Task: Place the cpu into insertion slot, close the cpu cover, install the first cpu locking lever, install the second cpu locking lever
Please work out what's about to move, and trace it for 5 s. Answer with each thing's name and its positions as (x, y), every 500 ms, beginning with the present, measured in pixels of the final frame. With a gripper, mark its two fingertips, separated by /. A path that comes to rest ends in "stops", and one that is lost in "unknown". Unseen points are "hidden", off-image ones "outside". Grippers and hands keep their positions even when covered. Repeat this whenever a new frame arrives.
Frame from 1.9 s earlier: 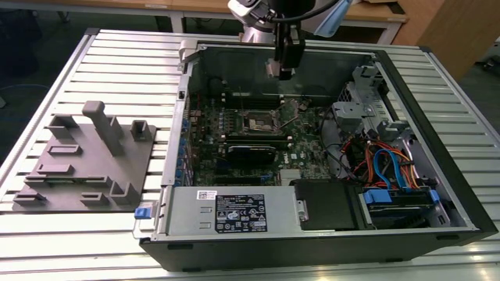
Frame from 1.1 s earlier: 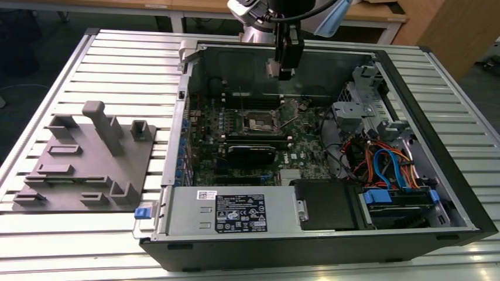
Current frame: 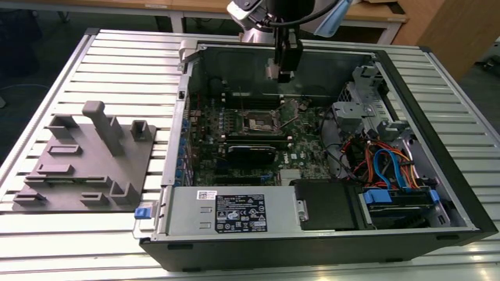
silver CPU chip: (279, 71) (277, 74) (274, 77) (272, 79) (271, 81) (271, 82) (271, 82) (271, 83) (270, 86) (269, 89) (268, 93)
gripper: (281, 88)/(278, 73) (279, 91)/(276, 76) (275, 92)/(273, 77) (274, 95)/(271, 80) (273, 98)/(270, 83) (273, 98)/(270, 83) (273, 98)/(270, 83) (273, 98)/(270, 83) (272, 101)/(269, 86) (271, 104)/(268, 89) (270, 107)/(267, 92)

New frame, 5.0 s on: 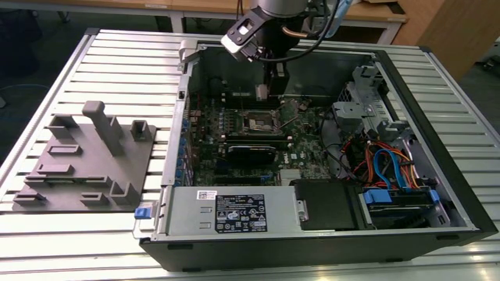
silver CPU chip: (268, 93) (267, 96) (266, 99) (265, 101) (264, 104) (264, 106) (264, 107) (263, 108) (263, 109) (263, 111) (262, 114)
gripper: (270, 107)/(267, 92) (268, 110)/(266, 95) (267, 114)/(265, 99) (266, 117)/(264, 102) (266, 119)/(263, 105) (265, 122)/(263, 107) (265, 123)/(263, 108) (265, 123)/(263, 109) (265, 123)/(263, 109) (265, 125)/(262, 111) (264, 127)/(262, 113)

